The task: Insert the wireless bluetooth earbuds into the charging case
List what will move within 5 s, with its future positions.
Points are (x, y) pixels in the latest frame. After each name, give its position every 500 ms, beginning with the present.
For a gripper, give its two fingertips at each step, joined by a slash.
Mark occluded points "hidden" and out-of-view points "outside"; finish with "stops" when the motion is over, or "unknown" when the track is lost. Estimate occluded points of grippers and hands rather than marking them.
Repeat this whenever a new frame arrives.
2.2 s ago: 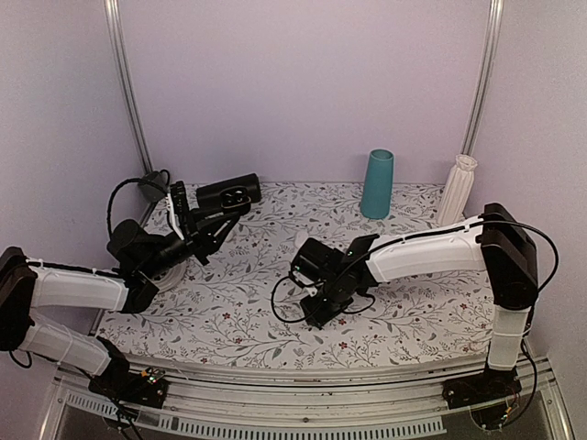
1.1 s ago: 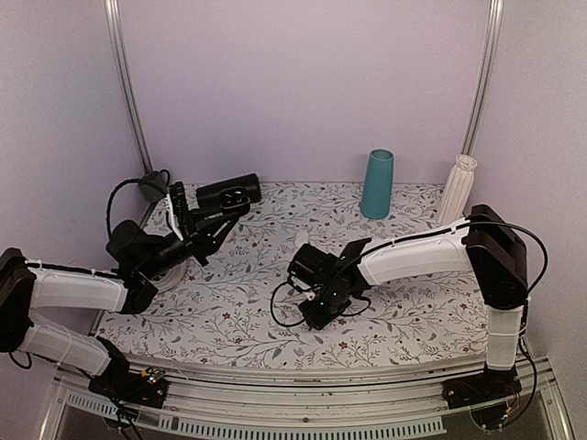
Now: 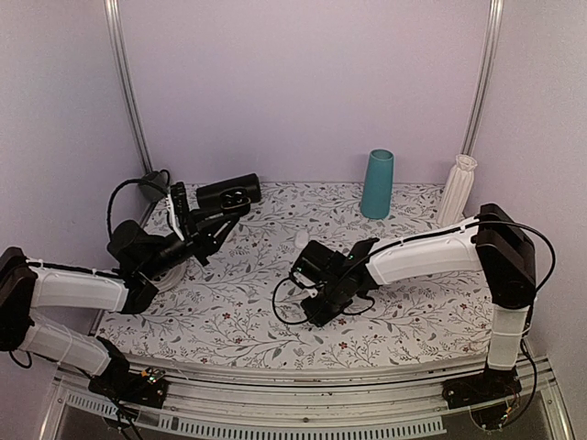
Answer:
black charging case: (236, 202) (245, 211) (258, 217) (264, 219) (269, 220) stops
black earbud: hidden hidden (303, 225) (290, 205) (285, 207) (280, 211) (275, 213) (275, 213) (274, 212) (274, 212) hidden
robot's left gripper: (234, 210)/(237, 215) (242, 219)/(244, 224) (254, 224)/(254, 229) (262, 226)/(261, 232) (267, 229)/(266, 234) stops
robot's right gripper: (311, 318)/(316, 315) (310, 259)/(314, 257) (297, 214)/(302, 212) (284, 194)/(288, 192) (279, 203)/(283, 201) (277, 206)/(280, 203) stops

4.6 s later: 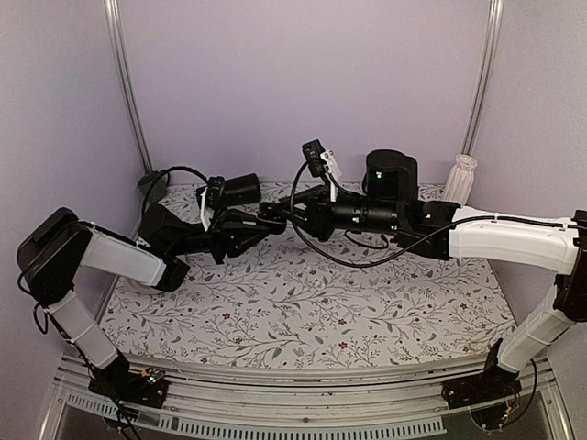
robot's right gripper: (276, 209)/(279, 206) (275, 211)/(279, 207) (275, 211)/(279, 207) (275, 214)/(281, 209) (275, 215)/(282, 210) (277, 217)/(285, 211) (281, 226)/(290, 220) (282, 206)/(293, 201) (281, 182)/(299, 182) (281, 193)/(298, 192) (280, 194)/(294, 193)

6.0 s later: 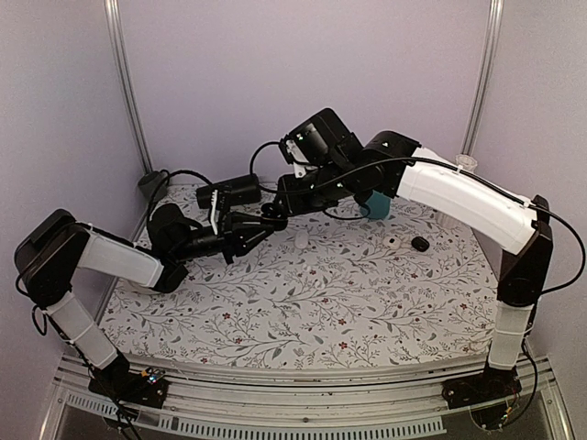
black charging case: (274, 217) (274, 217) (274, 218) (274, 218) (274, 218) (274, 222) (271, 222) (267, 220) (265, 223) stops
robot's left gripper: (271, 223)/(272, 228) (271, 224)/(272, 229) (271, 225)/(272, 229) (271, 225)/(272, 229) (271, 225)/(273, 230) (271, 227)/(272, 231) (267, 227)/(267, 231) (263, 226)/(263, 231) (262, 229)/(260, 234) stops
robot's right gripper: (276, 205)/(290, 203) (277, 204)/(289, 202) (277, 206)/(289, 203) (277, 210)/(289, 207) (278, 209)/(287, 207) (280, 212)/(286, 210) (277, 212)/(283, 210) (273, 213)/(278, 209) (271, 216)/(276, 212) (270, 221)/(275, 217) (267, 219)/(272, 217)

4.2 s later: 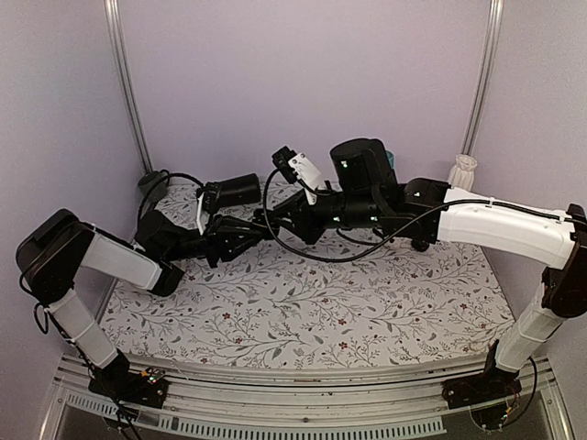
black charging case: (265, 224) (264, 225) (262, 223) (258, 219) (259, 221) (261, 231) (262, 231) (259, 219) (255, 207) stops
robot's left gripper: (262, 230)/(260, 234) (261, 233)/(261, 237) (257, 229)/(258, 233) (254, 224)/(255, 229) (255, 228)/(256, 233) (257, 236)/(256, 240) (258, 238)/(257, 241) (253, 221)/(252, 224) (251, 212)/(251, 215) stops
robot's right gripper: (272, 216)/(277, 212) (269, 222)/(274, 218) (265, 217)/(271, 215) (263, 211)/(268, 210) (263, 216)/(268, 214) (261, 226)/(265, 223) (266, 228)/(269, 225) (266, 208)/(270, 206) (266, 198)/(270, 196) (266, 196)/(270, 195) (264, 193)/(269, 192)

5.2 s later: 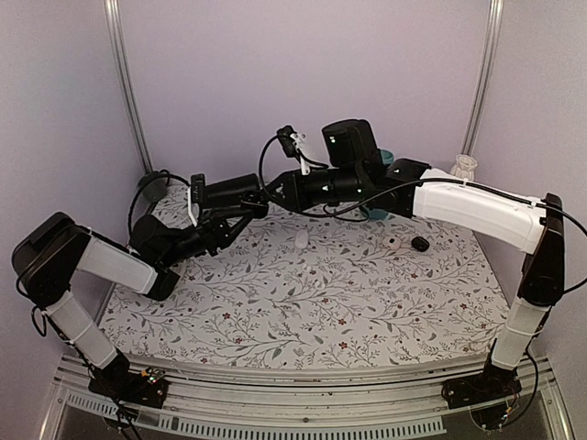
black charging case: (256, 204) (257, 205) (257, 204) (257, 205) (257, 202) (260, 195) (269, 191) (274, 187) (276, 186) (279, 187) (281, 188)
robot's left gripper: (252, 211)/(252, 213) (253, 212)/(254, 215) (253, 211)/(254, 214) (254, 212)/(255, 215) (254, 211)/(255, 214) (255, 202)/(256, 206) (265, 201)/(265, 205) (270, 195)/(269, 200) (272, 194)/(271, 199) (277, 199)/(276, 203) (278, 198)/(276, 205)
robot's right gripper: (264, 194)/(269, 192) (262, 195)/(267, 195) (262, 201)/(271, 201) (260, 203)/(272, 203) (266, 204)/(285, 204) (284, 219)/(293, 212) (282, 203)/(286, 193) stops

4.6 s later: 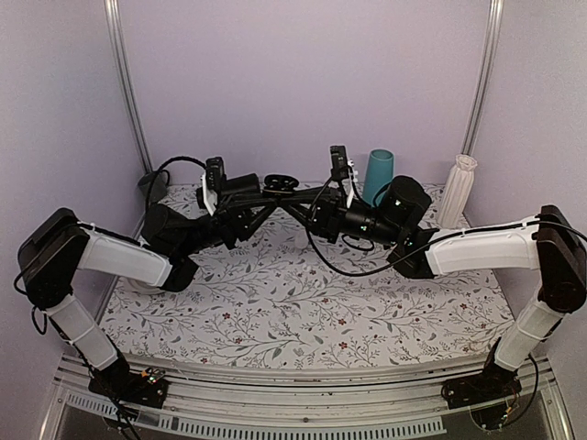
black charging case: (280, 188) (282, 188) (295, 190) (301, 193) (304, 193) (305, 193) (305, 193) (305, 193) (305, 192) (306, 194) (306, 199)
robot's left gripper: (277, 199)/(276, 203) (277, 195)/(275, 207) (286, 187)/(284, 212) (297, 195)/(296, 216) (300, 203)/(297, 212) (301, 200)/(298, 210) (302, 201)/(300, 210) (302, 204)/(300, 209) (301, 199)/(301, 204) (302, 203)/(303, 209) (302, 207)/(303, 212)
robot's right gripper: (283, 201)/(285, 197) (286, 200)/(287, 197) (299, 203)/(300, 199) (306, 206)/(307, 202) (309, 205)/(310, 201) (309, 206)/(310, 202) (309, 206)/(310, 202) (309, 206)/(310, 202) (310, 215)/(315, 208) (332, 203)/(340, 191) (327, 207)/(327, 194)

